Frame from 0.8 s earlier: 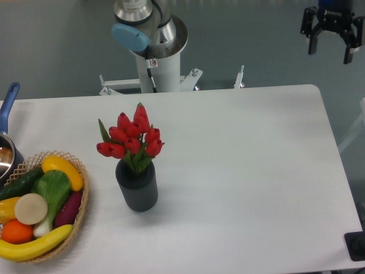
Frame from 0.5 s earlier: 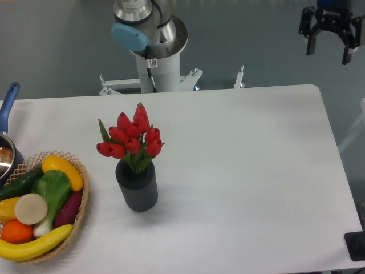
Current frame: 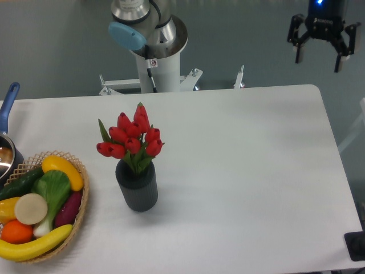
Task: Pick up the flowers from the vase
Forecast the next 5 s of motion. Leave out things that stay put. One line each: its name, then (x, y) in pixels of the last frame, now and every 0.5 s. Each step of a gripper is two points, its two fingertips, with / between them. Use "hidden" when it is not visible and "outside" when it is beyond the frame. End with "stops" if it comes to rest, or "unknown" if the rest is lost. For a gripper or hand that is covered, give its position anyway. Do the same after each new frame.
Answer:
gripper: (336, 70)/(299, 62) (320, 88)/(281, 82) (292, 111)/(254, 105) (256, 147)/(222, 135) (226, 163)/(198, 145) (197, 165)/(173, 144) (187, 162)/(162, 141) (167, 163)/(145, 141) (151, 164)/(131, 139) (144, 164)/(124, 139) (141, 170)/(122, 144)

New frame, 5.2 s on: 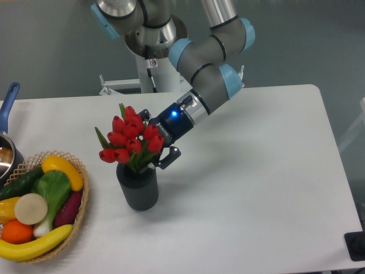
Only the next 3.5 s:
red tulip bouquet: (132, 146) (129, 148) (128, 143) (129, 129) (131, 111) (135, 96) (172, 82) (236, 92)
gripper: (141, 170)/(122, 144) (134, 166)/(124, 153) (134, 162)/(124, 149) (133, 151)/(121, 136) (137, 133)/(123, 118) (142, 120)/(126, 105) (175, 106)/(156, 92) (259, 110)/(237, 100)

